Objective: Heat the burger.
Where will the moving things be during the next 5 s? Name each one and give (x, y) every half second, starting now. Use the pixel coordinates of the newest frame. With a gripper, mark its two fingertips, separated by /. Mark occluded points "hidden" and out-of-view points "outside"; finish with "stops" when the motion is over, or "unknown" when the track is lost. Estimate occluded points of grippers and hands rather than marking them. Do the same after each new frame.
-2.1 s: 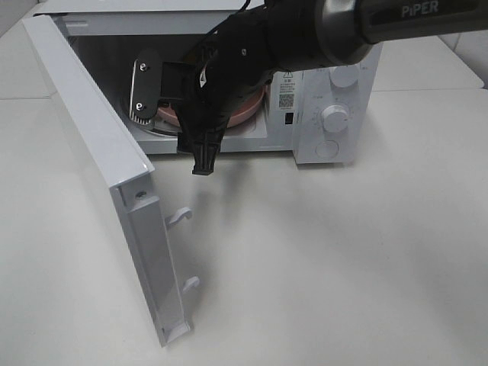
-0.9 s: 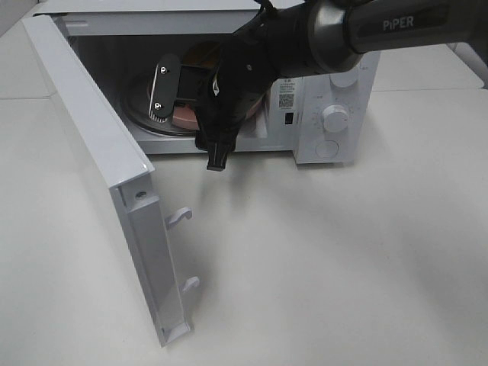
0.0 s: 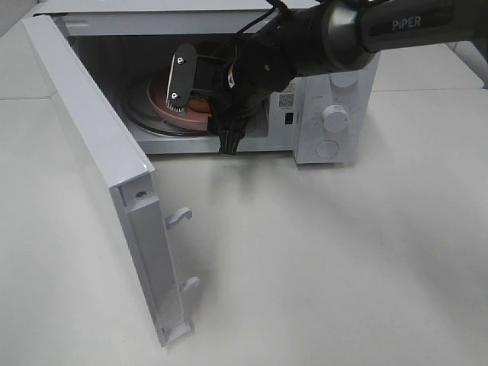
pink plate: (207, 99) (207, 99) (207, 99) (207, 99) (206, 99) (205, 100) (205, 99) (203, 102) (199, 116) (212, 141) (238, 167)
burger: (211, 77) (211, 77) (211, 77) (211, 77) (211, 77) (211, 79) (212, 79) (212, 83) (209, 94) (220, 116) (248, 139)
right gripper: (221, 103)/(217, 130) (218, 113)/(213, 140) (217, 118)/(214, 142) (218, 121)/(215, 140) (219, 124)/(217, 137) (218, 124)/(217, 136) (221, 123)/(221, 135) (227, 124)/(227, 136) (234, 135)/(234, 146) (256, 157)/(256, 168) (291, 182)/(291, 194)

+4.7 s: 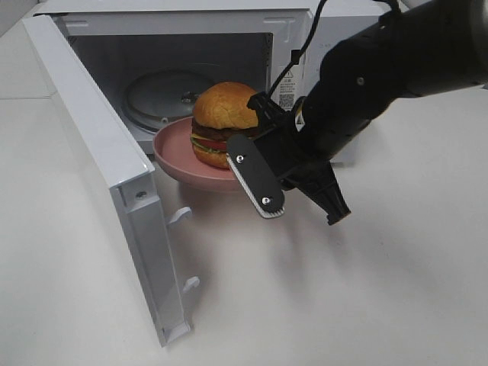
pink plate: (220, 153) (250, 177) (286, 188) (347, 209) (418, 215) (445, 213) (441, 210) stops
burger: (229, 127) (260, 148) (297, 158) (357, 182) (434, 195) (462, 197) (457, 196) stops
right gripper: (268, 168)/(268, 179) (306, 191)/(306, 204) (347, 203)/(347, 216) (405, 230)/(405, 244) (459, 249)/(456, 262) (463, 245)/(459, 259) (442, 245)/(435, 261) (432, 208)/(405, 239) outside outside outside

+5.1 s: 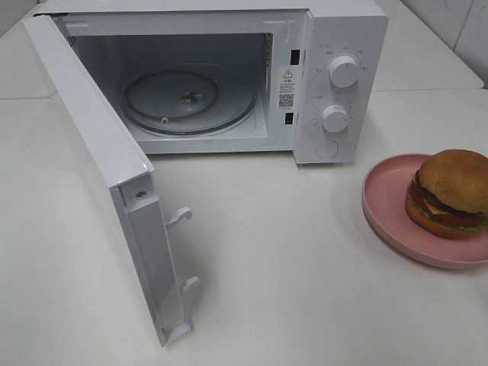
white microwave door: (105, 165) (105, 165) (105, 165) (105, 165) (105, 165) (114, 160) (155, 136) (178, 102) (177, 95) stops
left gripper: outside outside outside outside outside (36, 115)/(38, 121) (105, 123)/(108, 129) (132, 98)/(134, 103) (187, 85)/(189, 91) (255, 87)/(258, 92) (262, 70)/(267, 77)

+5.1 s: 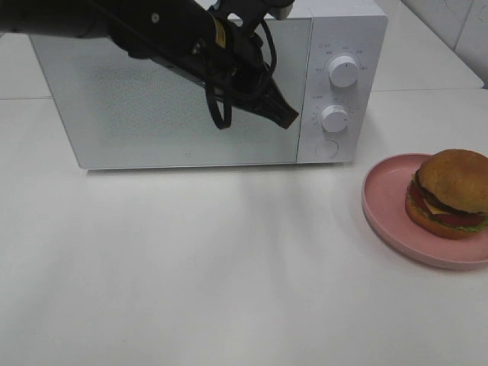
left gripper: (264, 67)/(268, 74) (166, 95)/(175, 101) (6, 55)/(15, 66) outside outside outside outside outside outside outside outside

